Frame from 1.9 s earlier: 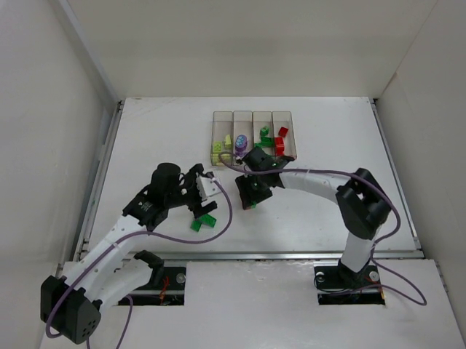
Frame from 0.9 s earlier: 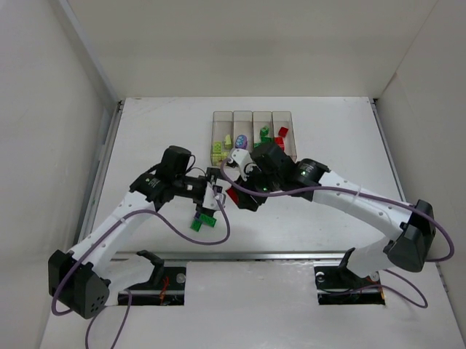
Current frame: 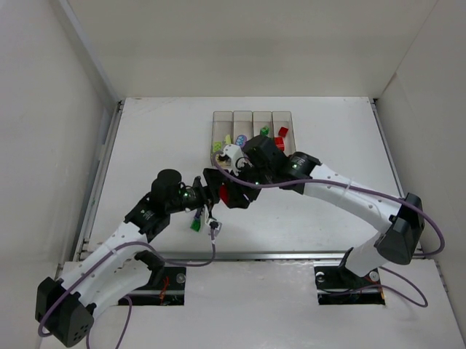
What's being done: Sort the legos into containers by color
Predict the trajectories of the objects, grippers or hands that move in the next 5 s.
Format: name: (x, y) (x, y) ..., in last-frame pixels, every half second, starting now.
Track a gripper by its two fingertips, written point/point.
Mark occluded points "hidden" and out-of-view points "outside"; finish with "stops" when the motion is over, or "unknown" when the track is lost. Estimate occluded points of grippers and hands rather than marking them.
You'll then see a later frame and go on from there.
red lego brick: (224, 194) (226, 194) (225, 192) (223, 190) (221, 186) (221, 183) (222, 184) (221, 186) (227, 173) (242, 145) (267, 136)
small green lego brick: hidden hidden hidden hidden hidden (231, 181) (232, 183) (247, 168) (267, 144) (267, 143) (266, 151)
robot's left gripper: (228, 173)/(223, 184) (225, 183)/(221, 189) (227, 185)/(222, 191) (225, 187)/(223, 192) (220, 182)/(219, 185) (220, 180)/(221, 181) (222, 181)/(223, 182) (219, 182)/(220, 184) (222, 171)/(223, 178) (236, 149)/(238, 157) (268, 132)/(271, 139)
robot's right gripper: (228, 205)/(234, 195) (228, 205)/(234, 196) (227, 200)/(233, 192) (225, 201)/(235, 189) (239, 174)/(245, 166) (233, 178)/(233, 171) (230, 183)/(229, 180) (237, 170)/(239, 169) (265, 132)/(272, 133) (260, 137)/(273, 137) (284, 111)/(307, 117)

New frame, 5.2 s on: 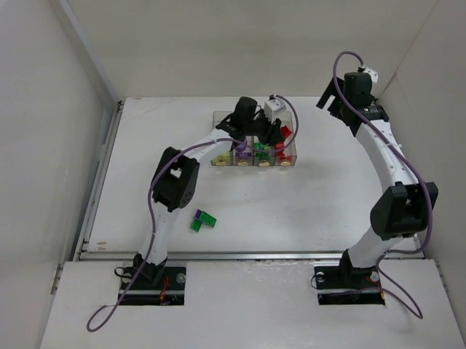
red lego brick: (285, 134) (290, 148) (289, 147) (289, 147) (289, 147) hidden hidden hidden hidden hidden hidden
small green lego brick: (196, 225) (196, 225) (196, 225) (196, 225) (197, 220) (205, 189) (219, 153) (213, 157) (213, 156) (215, 156) hidden
long green lego with purple piece: (206, 218) (206, 218) (206, 218) (206, 218) (208, 215) (216, 188) (230, 156) (225, 161) (225, 161) (228, 158) (262, 142)
robot's left gripper: (280, 134)/(284, 139) (280, 129)/(294, 142) (211, 119)/(226, 142) (139, 147)/(171, 151) (122, 153)/(154, 149) (124, 155)/(155, 152) (163, 145)/(186, 160) (200, 142)/(206, 170) (211, 145)/(213, 163) (213, 152)/(213, 160) (215, 154)/(216, 162)
robot's right gripper: (321, 103)/(343, 114) (313, 119)/(336, 128) (266, 145)/(290, 140) (221, 230)/(231, 210) (199, 232)/(209, 212) (196, 218)/(200, 211) (224, 155)/(230, 152) (218, 160)/(225, 158) (218, 160)/(224, 159) (217, 159)/(223, 157) (265, 135)/(271, 136)

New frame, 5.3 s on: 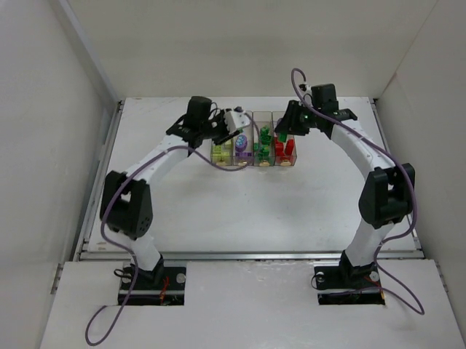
small green lego brick: hidden (264, 134) (265, 141) (267, 147) hidden hidden hidden hidden hidden (267, 147) (267, 147)
long green lego with purple piece: (281, 132) (300, 137) (293, 149) (282, 162) (269, 171) (266, 172) (256, 177) (244, 182) (239, 178) hidden hidden
robot's left gripper: (232, 127)/(235, 135) (257, 128)/(260, 134) (266, 128)/(273, 148) (263, 139)/(258, 157) (272, 164)/(262, 183) (270, 167)/(264, 180) (269, 165)/(262, 182) (245, 156)/(240, 177) (207, 156)/(212, 178) (205, 150)/(213, 172) (206, 149)/(214, 171)
robot's right gripper: (276, 130)/(283, 131) (295, 134)/(302, 136) (298, 131)/(305, 132) (273, 164)/(278, 158) (261, 178)/(264, 169) (259, 178)/(262, 169) (258, 182)/(264, 166) (256, 185)/(265, 170) (245, 185)/(255, 176) (239, 185)/(247, 178) (241, 185)/(247, 180)

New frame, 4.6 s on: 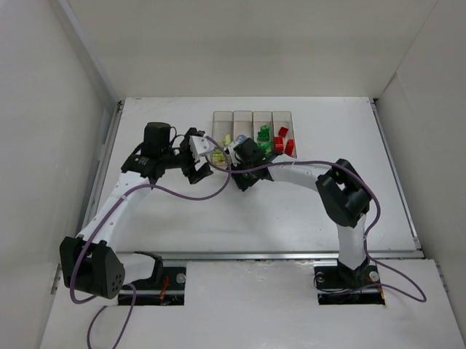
long green lego with purple piece: hidden hidden (237, 177) (234, 179) (233, 180) (231, 176) (231, 173) (229, 170) (227, 165) (227, 157) (239, 174)
robot's left gripper: (206, 150)/(213, 171) (206, 151)/(213, 171) (215, 168)/(216, 179) (226, 171)/(226, 180) (227, 173)/(227, 176) (226, 168)/(227, 172) (224, 167)/(225, 171) (224, 164)/(225, 167) (219, 157)/(221, 160) (216, 147)/(218, 150) (216, 158)/(217, 159)
robot's right gripper: (240, 186)/(247, 179) (241, 186)/(247, 181) (238, 185)/(242, 178) (235, 187)/(239, 179) (235, 187)/(239, 179) (232, 184)/(238, 174) (228, 186)/(235, 174) (231, 181)/(236, 174) (228, 176)/(233, 171) (228, 166)/(232, 164) (233, 168)/(233, 168)

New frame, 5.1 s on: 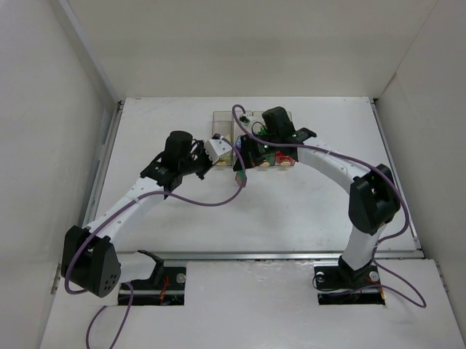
long green lego with purple piece: (241, 178) (237, 220) (237, 232) (237, 233) (237, 233) (237, 233) (237, 233) (237, 232) (237, 231) hidden hidden
robot's left gripper: (217, 160)/(217, 162) (217, 165)/(218, 166) (202, 166)/(214, 182) (188, 162)/(206, 178) (214, 189)/(221, 212) (243, 217)/(247, 235) (238, 223)/(242, 239) (238, 226)/(242, 236) (239, 227)/(242, 234) (251, 204)/(253, 212) (252, 172)/(253, 181)
robot's right gripper: (234, 169)/(234, 169) (243, 184)/(248, 182) (244, 211)/(257, 201) (242, 217)/(262, 208) (260, 183)/(285, 187) (283, 179)/(306, 189) (286, 181)/(309, 192) (286, 181)/(309, 192) (286, 183)/(309, 193) (281, 181)/(306, 183) (275, 147)/(296, 140)

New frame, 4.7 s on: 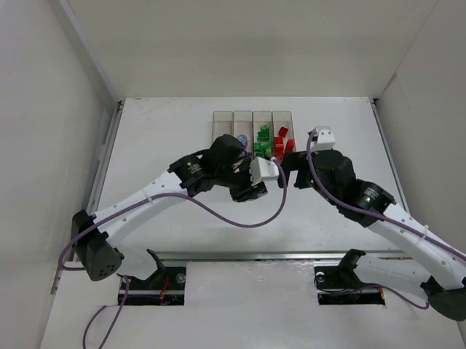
robot's left gripper: (257, 187)/(258, 196) (251, 167)/(252, 176) (249, 165)/(251, 174) (250, 163)/(251, 172) (247, 166)/(249, 174) (240, 165)/(243, 178) (236, 170)/(238, 178) (236, 170)/(238, 184) (236, 170)/(238, 184) (236, 170)/(238, 182) (236, 171)/(238, 179)
robot's right gripper: (275, 168)/(301, 164) (261, 152)/(274, 146) (254, 165)/(261, 160) (252, 167)/(257, 164) (250, 169)/(252, 168) stops

